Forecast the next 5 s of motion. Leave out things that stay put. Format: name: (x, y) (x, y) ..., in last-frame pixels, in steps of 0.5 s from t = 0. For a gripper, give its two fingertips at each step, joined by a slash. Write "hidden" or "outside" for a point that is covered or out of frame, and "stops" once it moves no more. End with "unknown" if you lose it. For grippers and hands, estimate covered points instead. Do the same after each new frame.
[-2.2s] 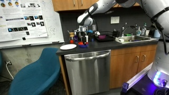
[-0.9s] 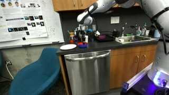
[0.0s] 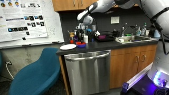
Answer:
red bowl: (81, 44) (81, 43) (80, 39) (82, 35) (87, 30) (92, 28) (98, 28) (102, 29) (105, 31) (109, 32) (110, 34)
gripper: (82, 43)/(82, 43) (81, 42)/(81, 42) (81, 40)/(81, 40) (82, 35)/(82, 36) (86, 30)/(86, 30) (90, 28)/(90, 28) (95, 28)/(95, 28) (98, 29)/(98, 29) (102, 30)/(102, 30) (105, 31)/(105, 31) (106, 32)/(106, 32)

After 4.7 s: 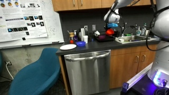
red bowl: (110, 32) (110, 36) stops
gripper: (106, 31)/(106, 31) (107, 32)/(105, 32) (103, 31)/(98, 31) (93, 32)/(88, 31) (94, 37)/(89, 36) (92, 41)/(87, 41) (87, 43)/(83, 43) (85, 42)/(82, 43) (85, 41)/(85, 43) (83, 44)/(84, 45) (82, 44)/(85, 45)

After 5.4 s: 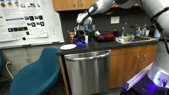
blue bowl: (81, 44) (81, 44) (81, 44) (81, 44) (81, 44) (81, 42) (83, 37) (87, 33) (89, 30) (93, 27) (99, 28)
gripper: (81, 42)/(84, 44) (82, 43)/(84, 45) (82, 44)/(84, 45) (82, 45)/(84, 46) (82, 45)/(83, 45) (82, 43)/(82, 43) (83, 38)/(83, 38) (86, 34)/(86, 34) (88, 31)/(88, 32) (92, 28)/(91, 28) (97, 28)/(97, 28)

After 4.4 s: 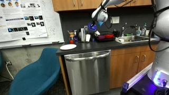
blue bowl: (92, 27) (98, 28) (101, 29) (100, 30) (100, 31) (101, 32) (102, 32) (101, 34) stops
gripper: (90, 28)/(90, 28) (96, 28)/(96, 28) (98, 30)/(98, 30) (97, 32)/(97, 32) (97, 30)/(97, 30) (98, 31)/(98, 31) (99, 32)/(98, 32) (99, 32)/(98, 33) (97, 28)/(93, 30) (92, 26)/(87, 26) (97, 28)/(92, 28)

